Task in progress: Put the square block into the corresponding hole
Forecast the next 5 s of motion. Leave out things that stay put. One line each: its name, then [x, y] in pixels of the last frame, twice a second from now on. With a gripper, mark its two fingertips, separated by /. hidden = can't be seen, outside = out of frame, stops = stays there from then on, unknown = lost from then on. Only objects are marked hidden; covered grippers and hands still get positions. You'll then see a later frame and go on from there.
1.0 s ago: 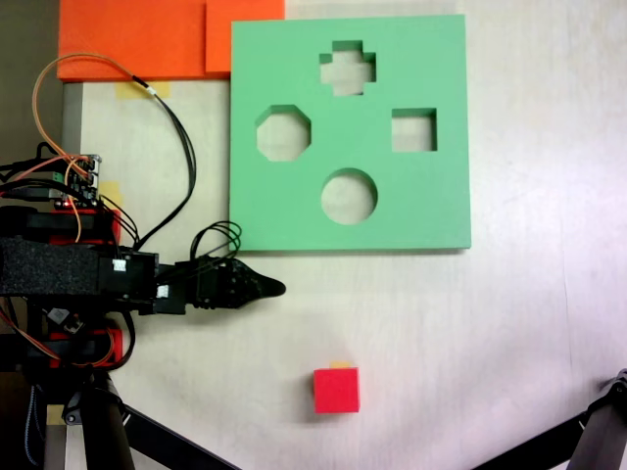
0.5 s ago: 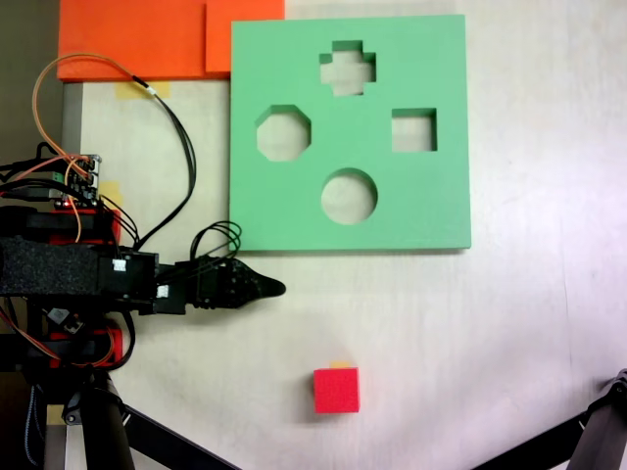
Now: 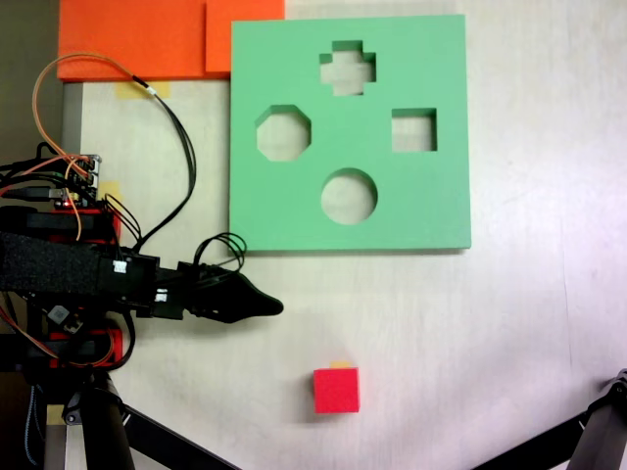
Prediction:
red square block: [336, 390] [336, 390] [336, 390] [336, 390] [336, 390] [337, 375] [335, 365] [328, 359] [333, 306] [363, 187] [383, 135]
gripper: [285, 298]/[249, 291] [280, 331]/[251, 298] [304, 368]/[248, 300] [353, 411]/[281, 320] [381, 420]/[312, 333] [352, 396]/[316, 347] [337, 389]/[307, 347] [326, 384]/[299, 345] [356, 330]/[321, 292] [401, 170]/[356, 149] [408, 149]/[364, 131]

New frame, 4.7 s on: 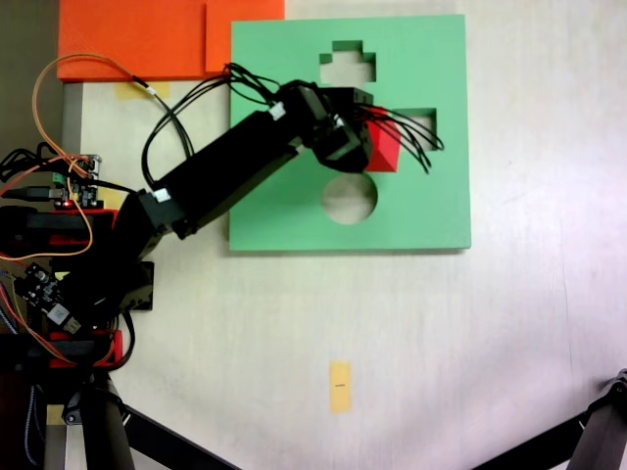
red square block: [375, 139] [389, 132] [403, 126] [408, 123] [411, 122] [414, 121] [417, 125] stops
gripper: [396, 155]/[351, 136] [418, 145]/[374, 128] [427, 139]/[383, 122] [434, 131]/[390, 117] [434, 132]/[391, 118] [453, 138]/[409, 122] [486, 138]/[388, 107] [397, 162]/[317, 149] [338, 292]/[299, 282] [292, 283]/[258, 282] [285, 284]/[248, 283]

